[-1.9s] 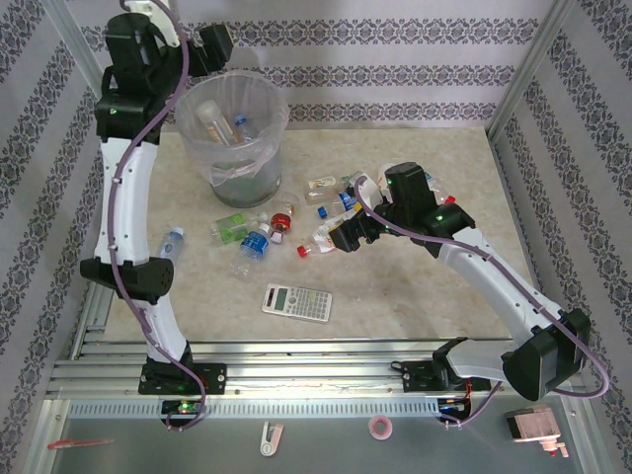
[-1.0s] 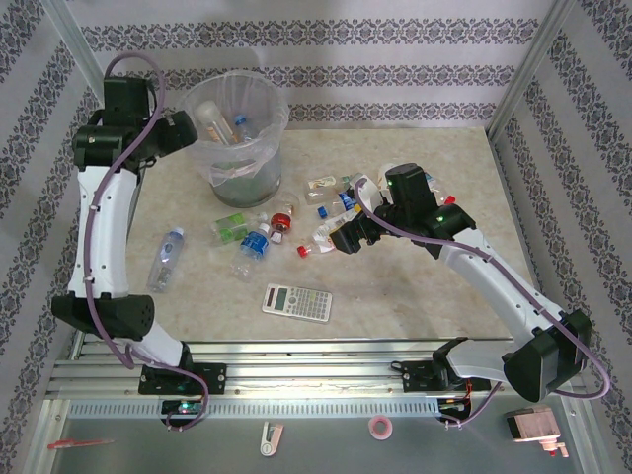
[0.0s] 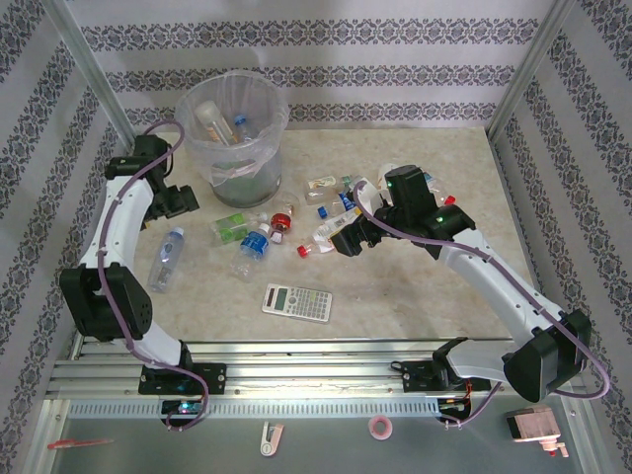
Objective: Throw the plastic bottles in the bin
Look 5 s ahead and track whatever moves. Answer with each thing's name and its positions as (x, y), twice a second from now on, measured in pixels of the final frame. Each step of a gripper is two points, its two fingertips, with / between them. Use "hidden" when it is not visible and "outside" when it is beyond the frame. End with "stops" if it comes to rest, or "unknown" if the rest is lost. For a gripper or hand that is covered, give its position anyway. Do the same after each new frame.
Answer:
clear bottle with pale blue label: (166, 260) (166, 260) (166, 260) (167, 260) (171, 259) (174, 254) (172, 228) (169, 203) (173, 169) (190, 126) (212, 97)
robot's left gripper: (150, 224)/(187, 210) (150, 238)/(185, 229) (156, 246)/(188, 243) (158, 254)/(187, 251) (163, 257)/(184, 254) (169, 256)/(184, 252) (161, 230)/(176, 224) (157, 195)/(171, 189) (164, 161)/(178, 156) (176, 115)/(190, 111) (205, 84)/(221, 84)

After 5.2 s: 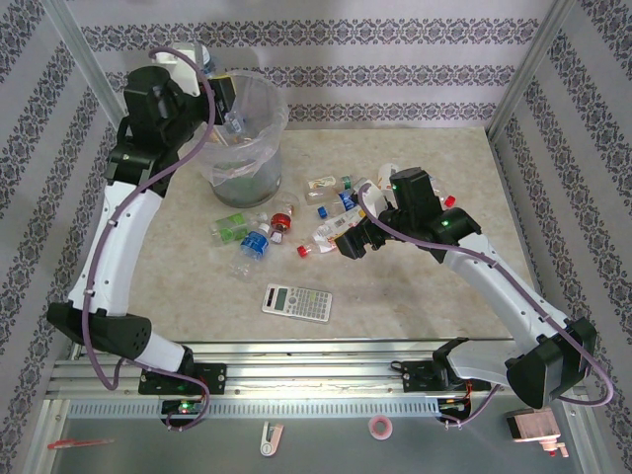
clear bottle with pale blue label: (220, 91) (226, 72) (233, 53) (240, 130) stops
robot's left gripper: (210, 79)/(227, 80) (205, 51)/(223, 53) (192, 19)/(212, 20) (234, 90)/(269, 90) (211, 50)/(252, 49) (233, 51)/(272, 56) (243, 61)/(282, 72) (243, 69)/(282, 79) (240, 68)/(280, 78) (240, 74)/(280, 82) (246, 85)/(284, 90)
robot's right gripper: (336, 239)/(359, 216) (337, 239)/(360, 215) (337, 238)/(360, 214) (342, 233)/(367, 211) (354, 218)/(383, 208) (371, 210)/(399, 213) (384, 210)/(406, 217) (385, 211)/(403, 217) (383, 213)/(401, 219) (382, 215)/(396, 220) (385, 217)/(395, 220)

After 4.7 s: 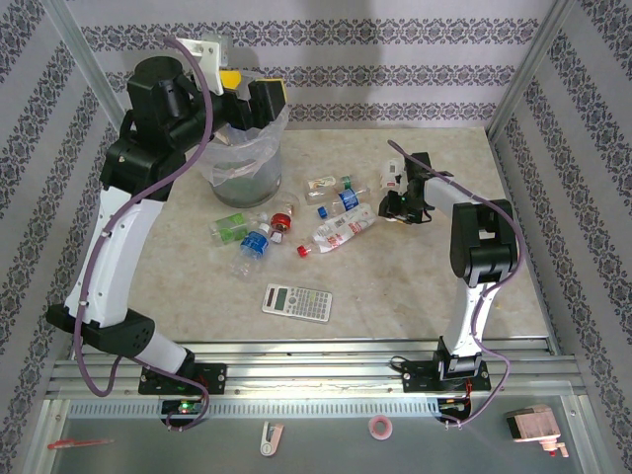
clear bottle with white and orange label: (391, 190) (394, 178) (389, 147) (372, 148) (365, 152) (362, 155) (343, 147) (286, 94) (244, 58) (202, 22) (208, 34)
robot's left gripper: (241, 76)/(280, 84) (259, 97)/(294, 98) (323, 118)/(348, 112) (348, 121)/(369, 112) (355, 123)/(377, 115) (358, 123)/(373, 118) (346, 115)/(363, 112) (261, 61)/(287, 61) (195, 16)/(231, 22) outside (178, 1)/(216, 8)
robot's right gripper: (384, 215)/(394, 218) (388, 210)/(398, 213) (378, 181)/(388, 181) (365, 190)/(375, 188) (357, 194)/(366, 191) (357, 196)/(366, 193) (353, 204)/(380, 193) (357, 208)/(385, 197) (359, 207)/(387, 196) stops

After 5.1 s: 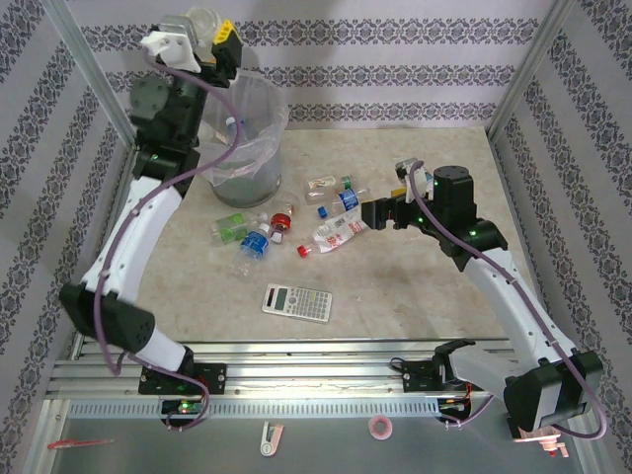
clear bottle with white and orange label: (209, 37) (252, 139) stops
robot's left gripper: (186, 19)/(224, 22) (188, 25)/(232, 22) (194, 15)/(239, 19) (230, 33)/(271, 45) (219, 47)/(262, 63) (216, 61)/(259, 74) (215, 62)/(259, 76) (216, 66)/(260, 80) stops
robot's right gripper: (362, 204)/(391, 195) (367, 201)/(396, 192) (383, 196)/(414, 195) (417, 190)/(449, 200) (440, 185)/(467, 198) (443, 185)/(465, 195) (438, 192)/(457, 201) (425, 198)/(442, 205) (423, 201)/(437, 206) (420, 203)/(431, 206) (420, 209)/(428, 211)

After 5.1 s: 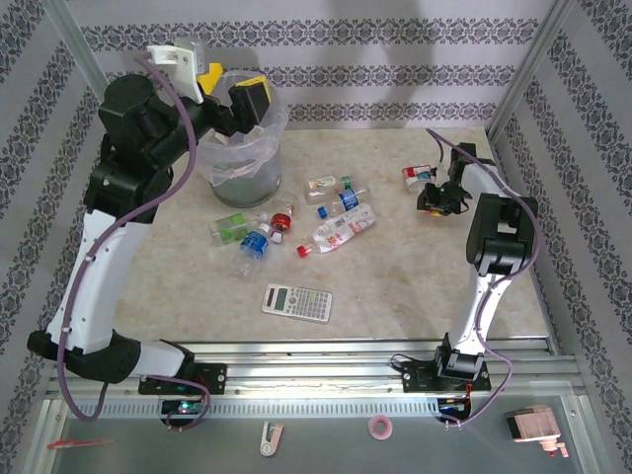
red-capped bottle with red and teal label: (422, 187) (397, 157) (371, 133) (360, 130) (355, 131) (348, 133) (322, 118) (234, 60) (190, 22) (196, 9) (227, 126)
robot's left gripper: (222, 68)/(263, 81) (274, 93)/(307, 98) (315, 98)/(342, 96) (329, 116)/(352, 113) (331, 119)/(347, 116) (334, 118)/(341, 116) (320, 112)/(327, 112) (204, 43)/(213, 43) (158, 9)/(170, 11) outside/(179, 0) (199, 82)/(239, 80)
robot's right gripper: (421, 209)/(428, 211) (409, 176)/(417, 176) (374, 170)/(382, 168) (363, 169)/(371, 166) (358, 171)/(365, 168) (355, 174)/(361, 170) (349, 177)/(372, 162) (357, 174)/(384, 160) (358, 173)/(386, 160) (359, 173)/(387, 159) (361, 184)/(389, 170)

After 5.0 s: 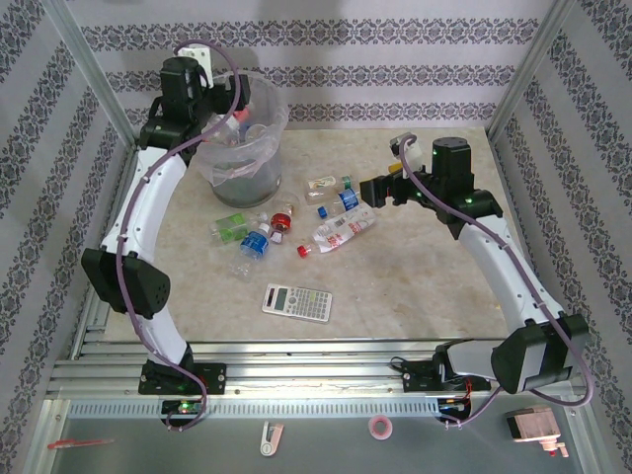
crushed red-capped bottle with white label: (340, 230) (340, 230) (340, 230) (340, 230) (340, 230) (339, 230) (339, 229) (341, 220) (341, 194) (337, 189) (333, 190)
robot's left gripper: (199, 81)/(238, 79) (163, 30)/(211, 29) (187, 52)/(230, 57) (187, 64)/(230, 69) (188, 71)/(230, 75) (207, 85)/(247, 90) (247, 115)/(283, 123) (271, 150)/(301, 155) (308, 168)/(328, 171) (318, 184)/(335, 188) (325, 188)/(330, 189)
robot's right gripper: (361, 183)/(389, 170) (356, 189)/(384, 190) (351, 204)/(375, 219) (347, 223)/(366, 239) (340, 232)/(357, 245) (342, 230)/(353, 239) (345, 230)/(349, 233) (350, 228)/(353, 230) (351, 195)/(354, 196) (347, 191)/(349, 191) (341, 193)/(344, 193)

